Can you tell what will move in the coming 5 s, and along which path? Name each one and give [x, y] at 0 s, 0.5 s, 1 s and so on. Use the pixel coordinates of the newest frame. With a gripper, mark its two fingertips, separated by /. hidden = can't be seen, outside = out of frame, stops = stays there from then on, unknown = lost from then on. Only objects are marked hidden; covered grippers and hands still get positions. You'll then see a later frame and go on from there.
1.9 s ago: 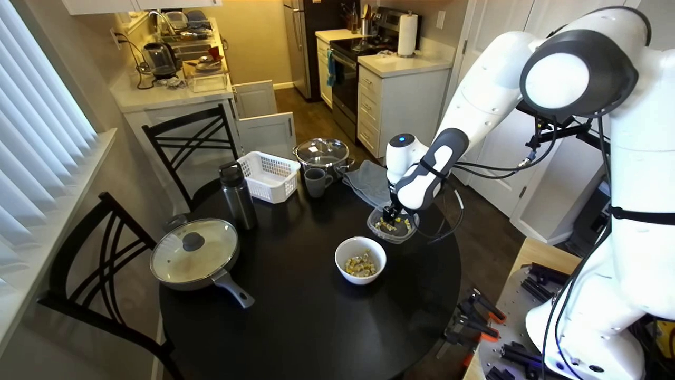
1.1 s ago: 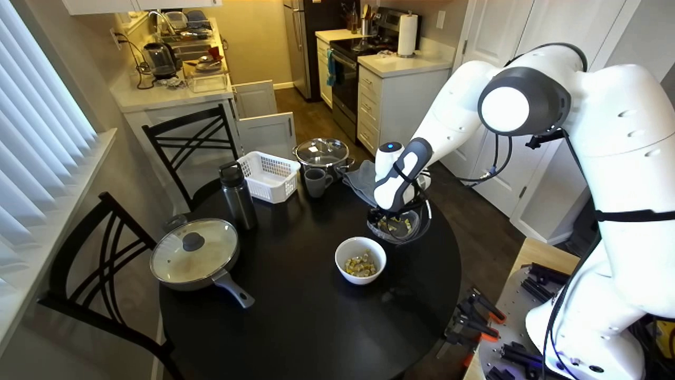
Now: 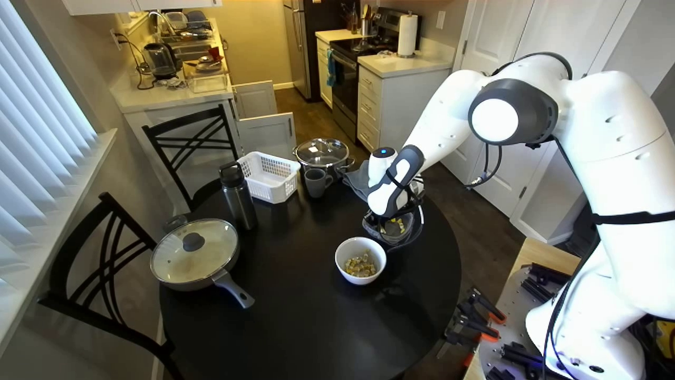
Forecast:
yellow cereal piece: [381, 229] [380, 229] [372, 222] [367, 223] [361, 244] [360, 264] stops
gripper: [383, 227]/[378, 229] [381, 227]/[377, 228] [374, 219]/[370, 220] [369, 221]/[365, 223] [365, 236]/[359, 241] [386, 211]/[372, 223] [407, 206]/[387, 218] [404, 214]/[384, 223] [398, 218]/[377, 226] [391, 221]/[371, 228] [386, 227]/[375, 230]

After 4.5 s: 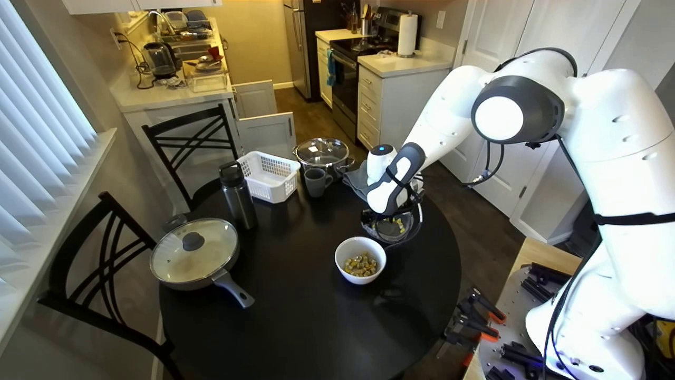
yellow cereal piece: hidden hidden hidden hidden [366, 232] [362, 254] [363, 262] stops
gripper: [391, 222]/[371, 228] [385, 227]/[376, 230] [381, 229]/[381, 229] [375, 221]/[375, 222] [366, 232]/[366, 233] [370, 247]/[368, 248] [385, 223]/[373, 229] [405, 202]/[384, 210] [410, 214]/[389, 222] [410, 220]/[390, 227] [404, 221]/[383, 227]

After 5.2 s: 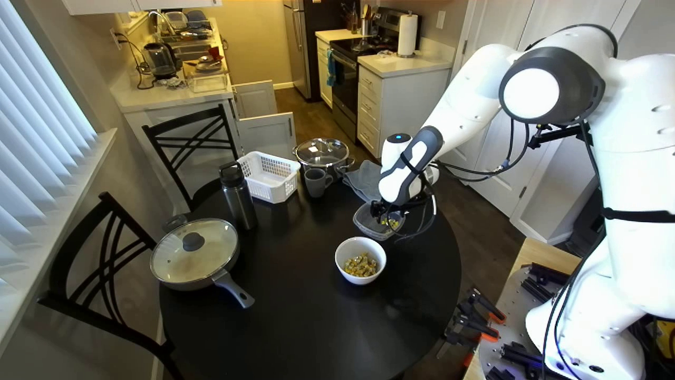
gripper: [401, 216]/[380, 221] [396, 209]/[375, 214] [393, 216]/[374, 226] [404, 215]/[391, 228] [399, 213]/[391, 229] [400, 217]/[392, 233] [398, 216]/[390, 230] [397, 214]/[388, 226] [398, 213]/[388, 227] [395, 215]/[384, 228] [395, 221]/[384, 235]

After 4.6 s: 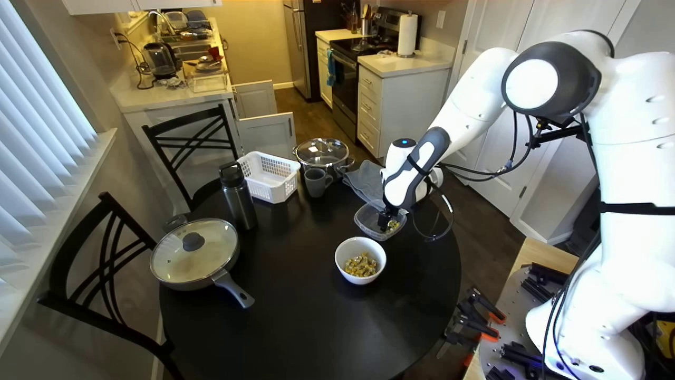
yellow cereal piece: [389, 226] [388, 227] [385, 226] [381, 226] [378, 225] [360, 227] [353, 244] [358, 260] stops
gripper: [395, 216]/[384, 230] [395, 222]/[384, 235] [395, 223]/[387, 234] [391, 226]/[388, 230] [388, 224]/[386, 227] [372, 216]/[370, 219] [359, 235]/[358, 239] [364, 229]/[362, 241] [384, 201]/[379, 219] [390, 210]/[386, 229] [395, 220]/[391, 238]

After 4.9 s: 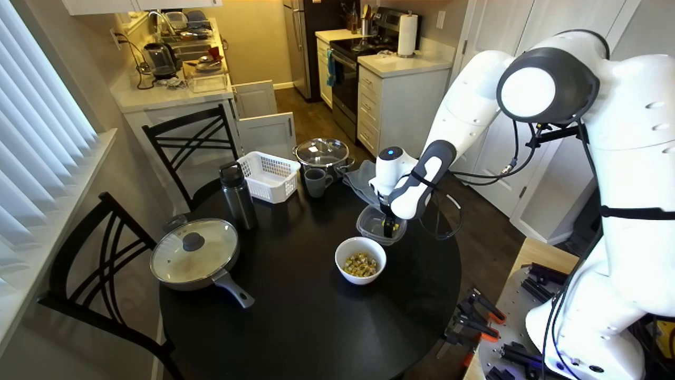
gripper: [394, 219]/[390, 237] [395, 220]/[391, 238] [393, 219]/[389, 237] [390, 219]/[386, 237] [385, 225]/[383, 237] [386, 229]/[385, 231] [379, 235]/[379, 235] [377, 232]/[377, 232] [392, 212]/[391, 212] [393, 209]/[392, 217] [393, 212]/[393, 224]

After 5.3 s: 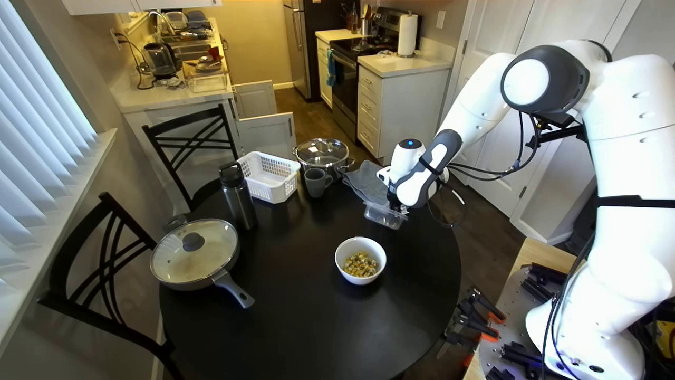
gripper: [392, 216]/[392, 225] [391, 221]/[391, 221] [392, 220]/[392, 222] [392, 218]/[392, 226] [393, 225]/[393, 228] [391, 221]/[391, 224] [375, 213]/[375, 216] [362, 234]/[363, 237] [364, 240]/[369, 248] [376, 203]/[382, 220] [393, 201]/[397, 220]

